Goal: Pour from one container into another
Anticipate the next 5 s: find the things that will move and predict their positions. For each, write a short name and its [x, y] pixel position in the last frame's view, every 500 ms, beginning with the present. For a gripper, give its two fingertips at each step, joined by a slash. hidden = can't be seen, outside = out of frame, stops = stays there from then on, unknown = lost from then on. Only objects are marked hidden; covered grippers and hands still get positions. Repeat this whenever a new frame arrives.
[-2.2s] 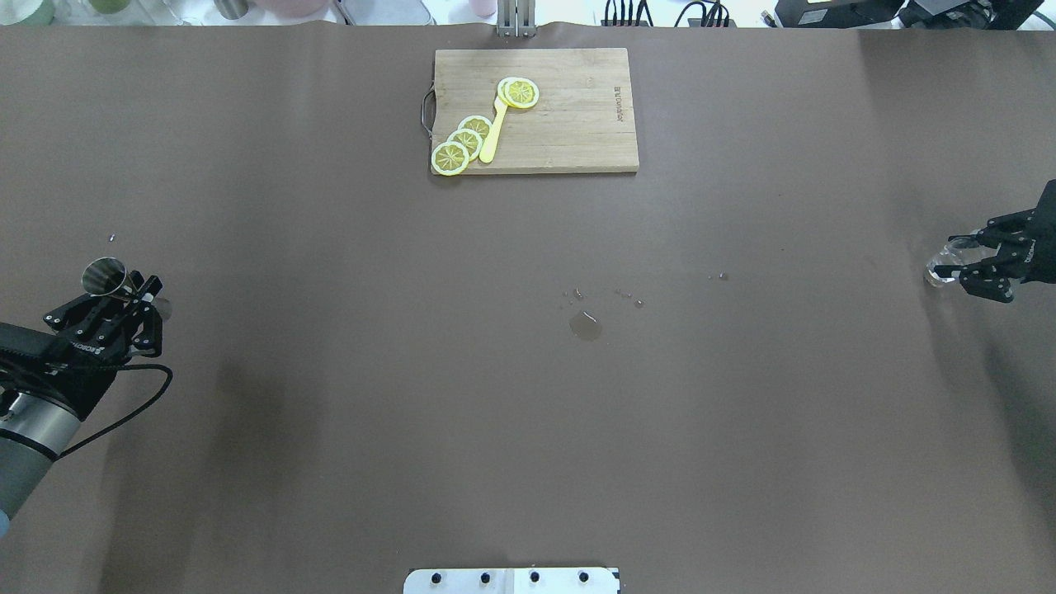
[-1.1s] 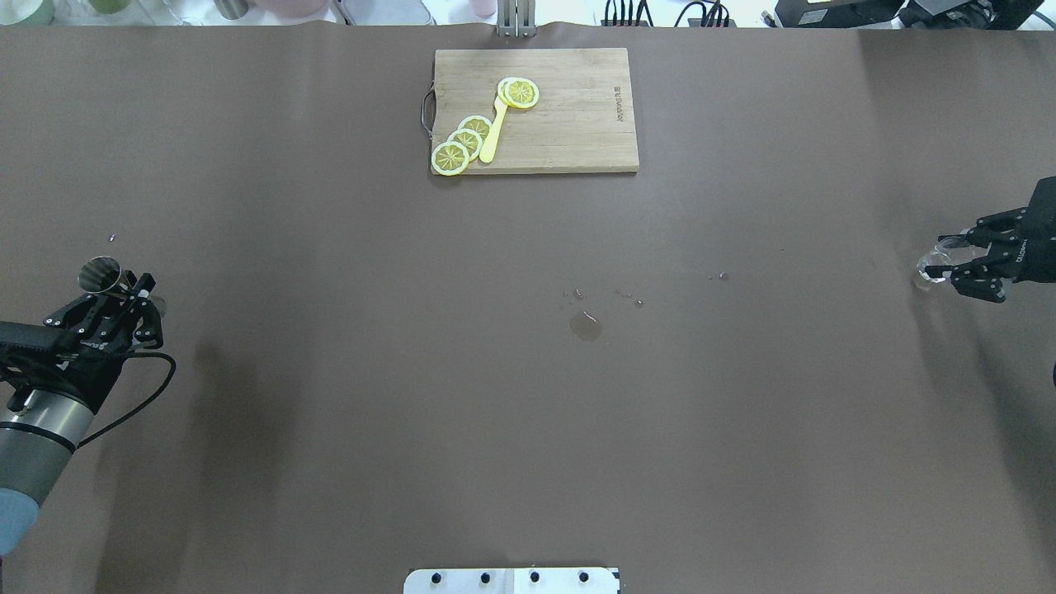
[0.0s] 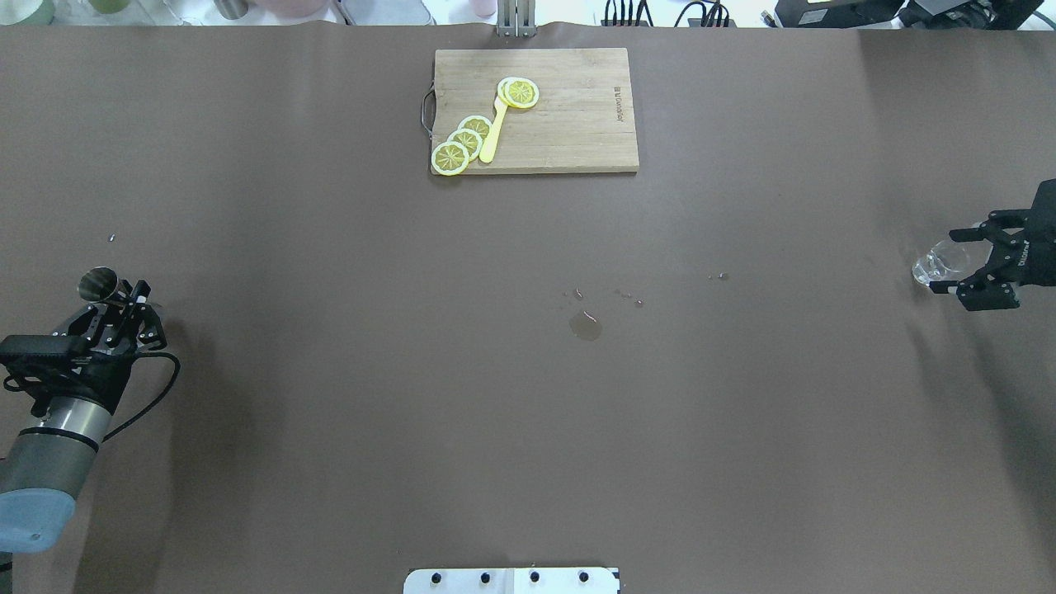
steel double-cone jigger: [124, 299] [130, 300] [134, 300] [140, 302] stops
robot's left gripper: [131, 282]/[146, 283] [139, 283]/[154, 283] [144, 284]/[158, 284] [150, 285]/[164, 285] [151, 286]/[165, 286] [151, 286]/[166, 286] [141, 288]/[175, 288] [123, 293]/[186, 294] [122, 291]/[185, 292] [88, 284]/[157, 288] [83, 278]/[153, 283]
robot's right gripper: [926, 288]/[943, 241] [967, 292]/[984, 246] [1039, 304]/outside outside outside outside outside outside outside outside outside

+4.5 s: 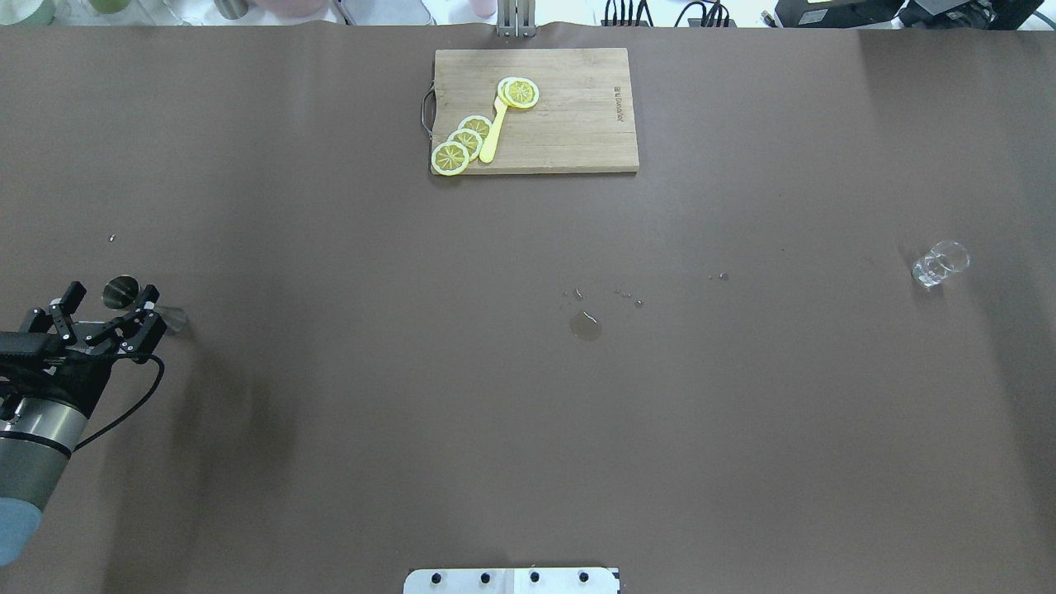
robot's left gripper: [87, 284]/[155, 287] [82, 277]/[153, 283] [93, 248]/[164, 262] [138, 222]/[201, 244] [155, 181]/[215, 210] [165, 174]/[221, 204] [120, 176]/[181, 197] [48, 163]/[111, 189] outside/[44, 173] outside outside

